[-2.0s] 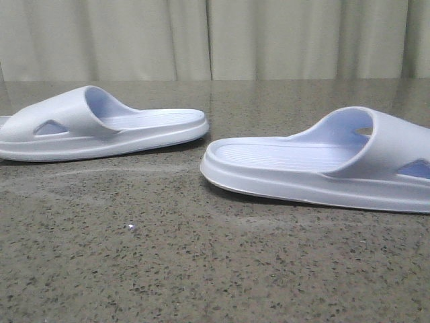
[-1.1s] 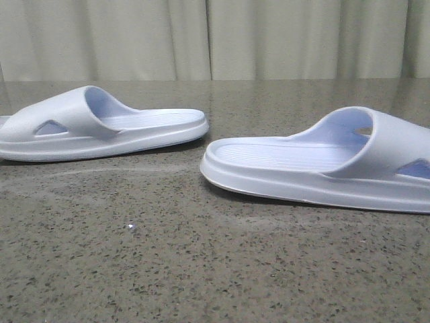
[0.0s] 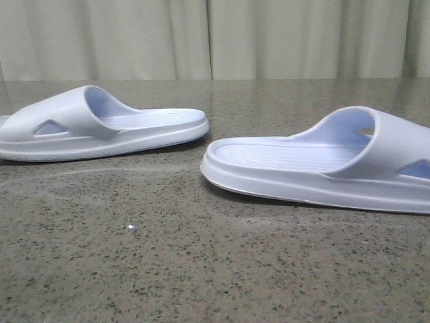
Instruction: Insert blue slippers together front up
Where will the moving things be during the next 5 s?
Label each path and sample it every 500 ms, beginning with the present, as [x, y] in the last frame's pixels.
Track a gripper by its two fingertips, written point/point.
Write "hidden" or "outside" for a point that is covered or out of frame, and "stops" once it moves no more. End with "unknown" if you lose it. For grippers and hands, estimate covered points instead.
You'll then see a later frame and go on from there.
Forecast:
light blue slipper: [332, 165] [332, 165] [332, 165] [332, 165] [326, 165] [324, 164] [320, 164] [317, 159] [318, 154] stops

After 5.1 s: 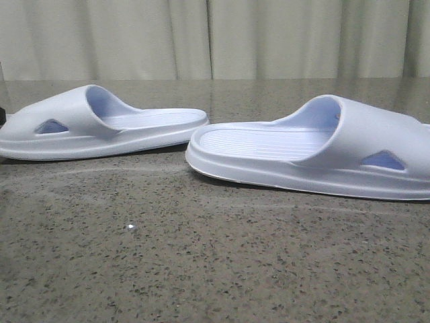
light blue slipper: [99, 127] [84, 119] [81, 101] [86, 79] [92, 69] [97, 98] [100, 88] [102, 79] [104, 98] [113, 113] [114, 125]
light blue slipper: [317, 152] [325, 131] [311, 65] [284, 35] [252, 51] [202, 75] [195, 66] [189, 58] [201, 99] [207, 102] [200, 96]
left gripper: [5, 116]/[1, 140] outside outside outside outside outside outside outside outside [28, 83]/[15, 104] [33, 106]/[10, 131]
right gripper: outside outside outside outside [369, 39]/[379, 54] [311, 62]/[321, 76] [300, 54]/[309, 70] [288, 47]/[297, 64] [342, 26]/[349, 45] [373, 10]/[380, 28] [379, 9]/[387, 30]

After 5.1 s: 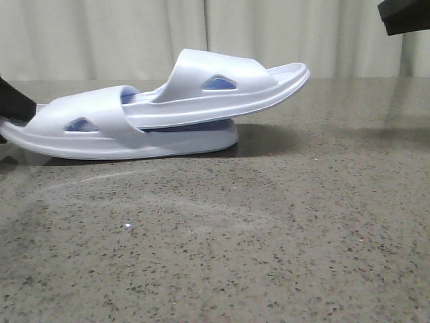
right gripper: [380, 10]/[388, 31] [380, 13]/[386, 30] [381, 15]/[385, 30] [423, 85]/[425, 104] outside outside outside outside outside outside outside

